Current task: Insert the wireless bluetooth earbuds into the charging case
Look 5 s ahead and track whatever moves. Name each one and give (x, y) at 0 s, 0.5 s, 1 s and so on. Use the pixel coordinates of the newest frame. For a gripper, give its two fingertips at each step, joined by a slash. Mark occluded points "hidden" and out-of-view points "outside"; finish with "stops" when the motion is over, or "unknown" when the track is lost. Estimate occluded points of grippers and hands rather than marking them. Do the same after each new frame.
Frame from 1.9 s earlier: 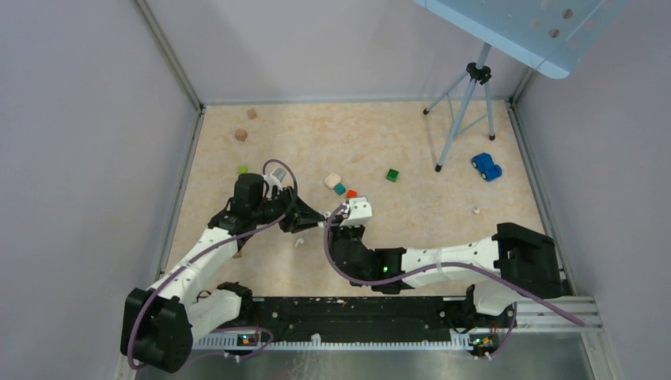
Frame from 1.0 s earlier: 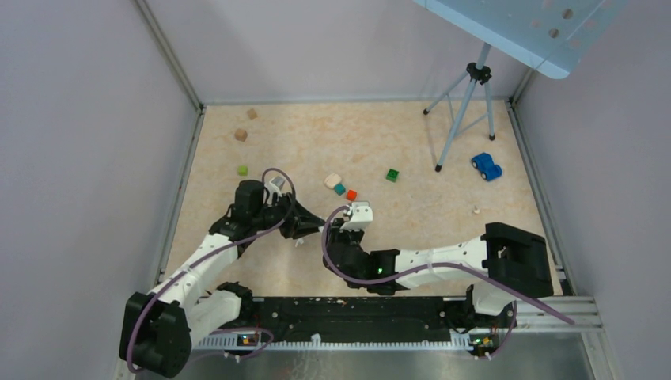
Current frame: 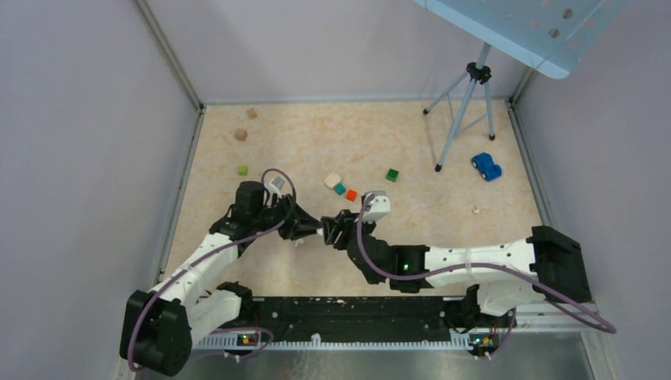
robot's right gripper: (324, 217)/(338, 216) (342, 219)/(355, 219) (331, 222)/(342, 222) (331, 227)/(338, 227) (332, 228)/(332, 228) (334, 225)/(334, 226) (330, 229)/(330, 229) (330, 231)/(330, 231) (326, 232)/(326, 232) stops

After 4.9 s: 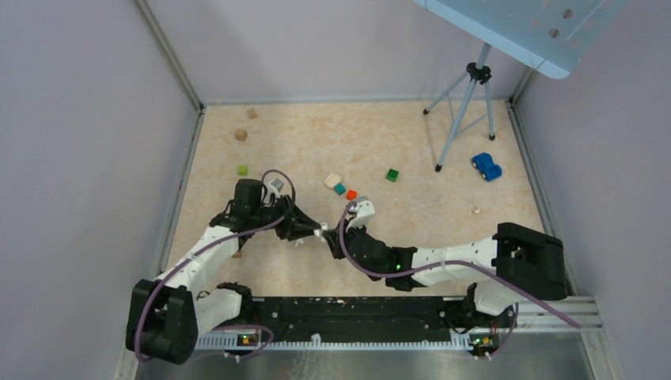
white charging case: (322, 231) (321, 230) (322, 227) (312, 223) (306, 223) (302, 223) (299, 223) (299, 223) (303, 223) (312, 226) (316, 227)
robot's left gripper: (317, 230)/(320, 225) (317, 229)/(319, 225) (316, 226)/(318, 222) (312, 224)/(314, 220) (294, 220)/(297, 217) (293, 222)/(296, 218) (293, 222)/(296, 218) (293, 222)/(296, 218) (294, 222)/(297, 219) (310, 228)/(313, 226) (313, 227)/(316, 225)
robot's right gripper: (325, 232)/(325, 232) (322, 232)/(325, 232) (323, 234)/(327, 232) (332, 230)/(343, 227) (347, 221)/(356, 219) (344, 223)/(352, 221) (338, 220)/(345, 217) (337, 215)/(342, 214) (347, 220)/(350, 219) (342, 226)/(345, 225) (325, 238)/(327, 237)

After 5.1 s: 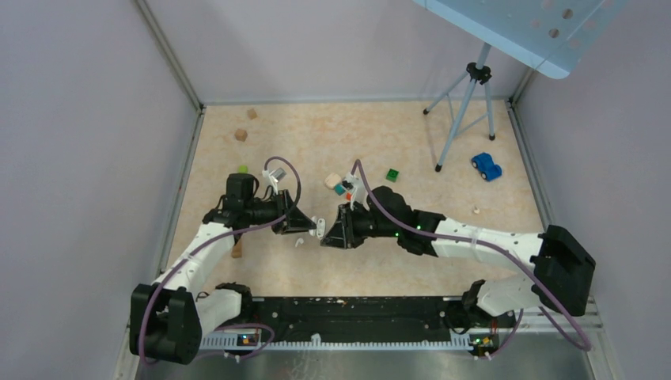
robot's right gripper: (322, 241)/(324, 240) (316, 239)/(318, 239) (319, 237)/(321, 237) (318, 236)/(320, 236) (317, 236)/(319, 236) (318, 236)/(320, 236) (320, 237)/(324, 237) (321, 236)/(330, 237) (323, 238)/(335, 235) (310, 253)/(323, 248) (300, 245)/(312, 240)

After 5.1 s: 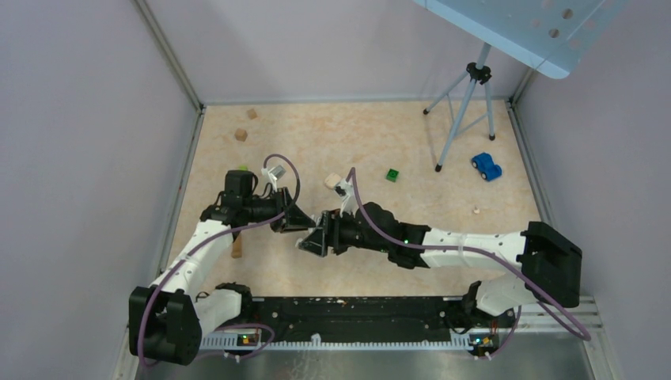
robot's right gripper: (300, 244)/(313, 239) (310, 231)/(324, 228) (317, 244)/(332, 235) (317, 237)/(332, 227) (320, 235)/(335, 225) (322, 232)/(337, 223) (325, 226)/(340, 218) (325, 227)/(340, 219) (313, 236)/(325, 228) (318, 233)/(320, 232) (320, 232)/(320, 232)

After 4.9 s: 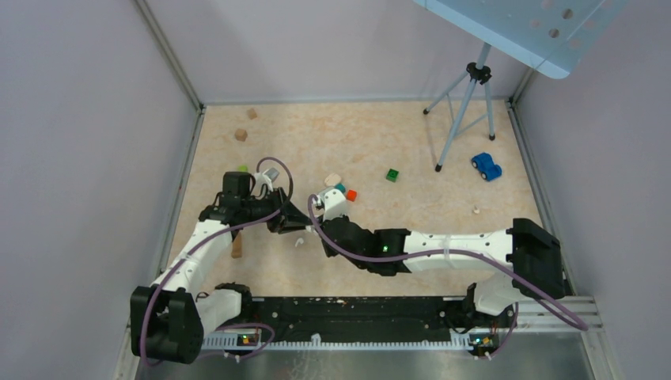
robot's right gripper: (320, 232)/(320, 232) (322, 227)/(322, 227) (314, 233)/(325, 226) (313, 236)/(324, 229) (313, 237)/(325, 230) (318, 235)/(330, 228) (322, 231)/(333, 225) (330, 234)/(342, 228) (375, 246)/(389, 246) (374, 253)/(385, 256) (369, 250)/(377, 252)

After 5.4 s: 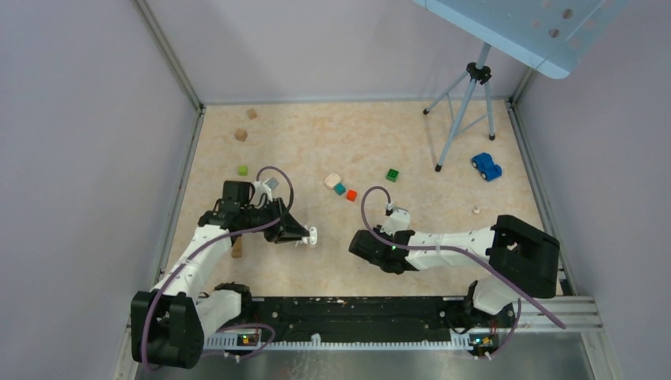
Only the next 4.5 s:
robot's left gripper: (305, 236)/(308, 233) (306, 236)/(309, 233) (311, 233)/(313, 231) (313, 229)/(315, 227) stops
robot's right gripper: (373, 251)/(377, 252) (373, 248)/(376, 249) (342, 233)/(344, 232) (316, 231)/(318, 229) (318, 227)/(320, 226) stops

